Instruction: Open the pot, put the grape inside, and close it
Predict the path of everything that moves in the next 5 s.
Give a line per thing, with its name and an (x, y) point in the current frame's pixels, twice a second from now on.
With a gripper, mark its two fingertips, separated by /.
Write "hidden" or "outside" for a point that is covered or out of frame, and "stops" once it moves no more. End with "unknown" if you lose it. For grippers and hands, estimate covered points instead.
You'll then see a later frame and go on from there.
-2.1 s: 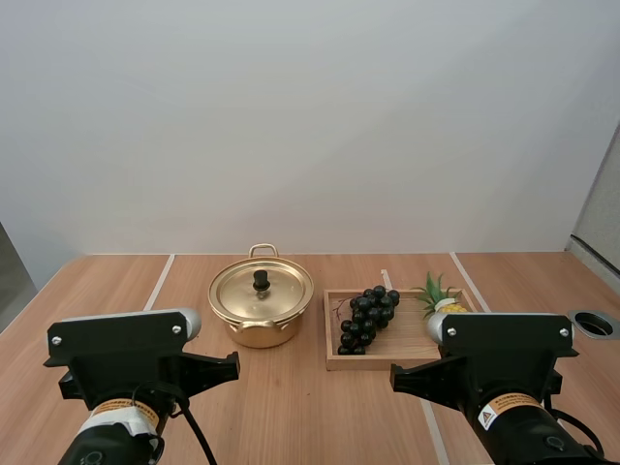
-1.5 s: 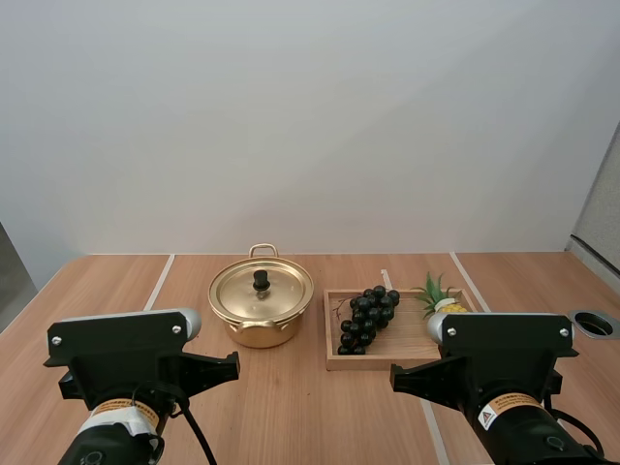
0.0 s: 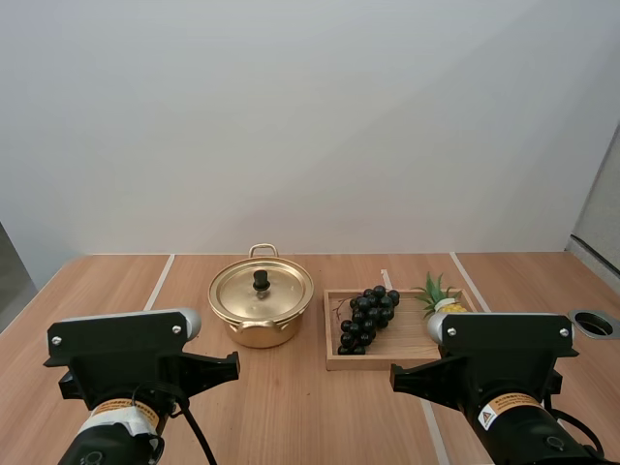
robot's left gripper: (174, 333)/(175, 333) (174, 333)/(175, 333) (174, 333)/(175, 333) (175, 311)/(175, 311) (142, 218)/(142, 218) (64, 94)/(64, 94) outside outside outside outside/(164, 5) (149, 32)/(216, 68)
robot's right gripper: (449, 345)/(449, 345) (449, 345)/(449, 345) (449, 345)/(449, 345) (449, 337)/(449, 337) (475, 242)/(475, 242) (583, 48)/(583, 48) outside outside outside (454, 5)/outside (447, 11)/outside

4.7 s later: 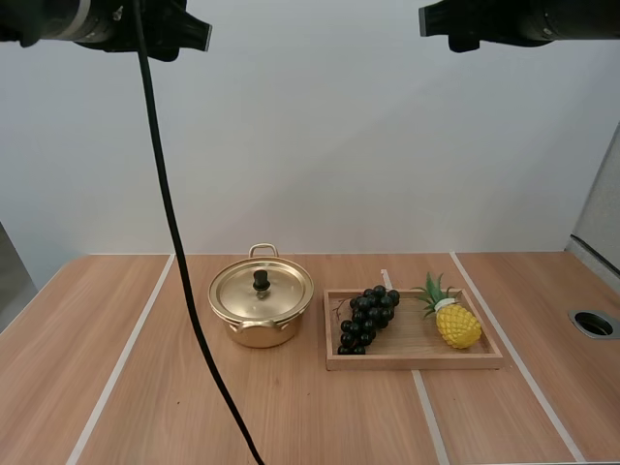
gold pot lid with black knob: (262, 289) (262, 289) (262, 289) (262, 289) (262, 289) (262, 289) (262, 289) (256, 241) (247, 161) (232, 57) hidden
robot's left gripper: outside/(168, 19) (187, 74)/(243, 107) (217, 165)/(258, 191) (234, 232)/(267, 255) (242, 251)/(272, 273) (249, 261)/(278, 282) (252, 266)/(279, 287) (260, 270)/(271, 277) (256, 199)/(269, 207) (224, 18)/(245, 29) outside
robot's right gripper: (450, 11)/outside (447, 11)/outside (446, 14)/outside (444, 17)/(522, 2) (444, 22)/(520, 7) (444, 23)/(520, 8) (444, 23)/(520, 8) (443, 26)/(520, 11) (443, 27)/(519, 12) (443, 33)/(518, 18) (442, 35)/(517, 21)

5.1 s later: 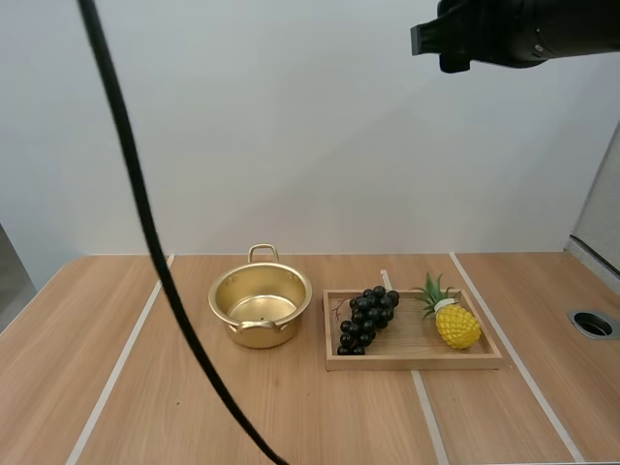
robot's right gripper: (439, 38)/(514, 24) (422, 56)/(494, 50) (397, 105)/(464, 105) (363, 145)/(425, 152) (357, 202)/(406, 221) (371, 220)/(418, 243) (377, 241)/(423, 262) (369, 254)/(413, 276) (354, 266)/(394, 292) (359, 286)/(398, 312) (358, 303)/(394, 327)

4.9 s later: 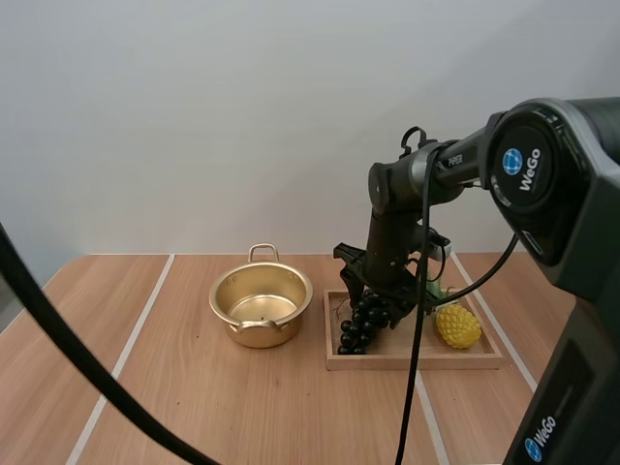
bunch of dark grapes: (367, 319) (367, 319) (369, 320) (371, 276) (363, 206) (297, 210) (272, 229) (261, 246) (262, 272) (265, 295) (266, 297)
robot's right gripper: (358, 300)/(395, 324) (356, 312)/(392, 335) (365, 318)/(388, 332) (366, 283)/(387, 296) (363, 193)/(386, 200) (287, 208)/(308, 207) (263, 249)/(282, 246) (254, 249)/(271, 246) (256, 278)/(271, 276) (265, 300)/(279, 297) (267, 302)/(280, 299)

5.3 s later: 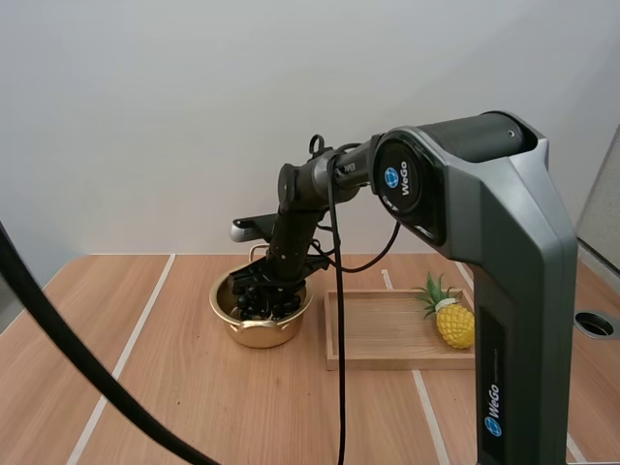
robot's right gripper: (269, 309)/(282, 306) (261, 312)/(289, 305) (253, 306)/(292, 297) (250, 255)/(291, 246) (279, 170)/(325, 160) (383, 29)/(447, 16) outside outside outside stops

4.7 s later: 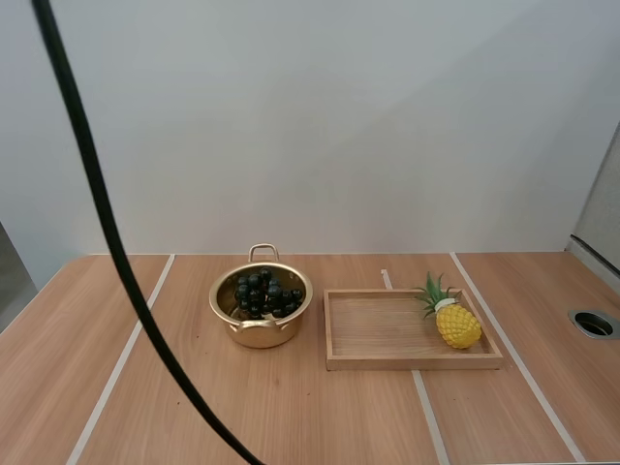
gold pot lid with black knob: hidden (172, 2) (213, 101) (241, 187) (251, 238) (258, 262) (258, 284) stops
robot's left gripper: outside outside (208, 61)/(227, 69) (239, 172)/(255, 179) (258, 225)/(271, 231) (261, 245)/(273, 252) (261, 267)/(272, 274) (263, 275)/(275, 281) (263, 276)/(275, 282) (251, 274)/(285, 289) (230, 225)/(266, 244)

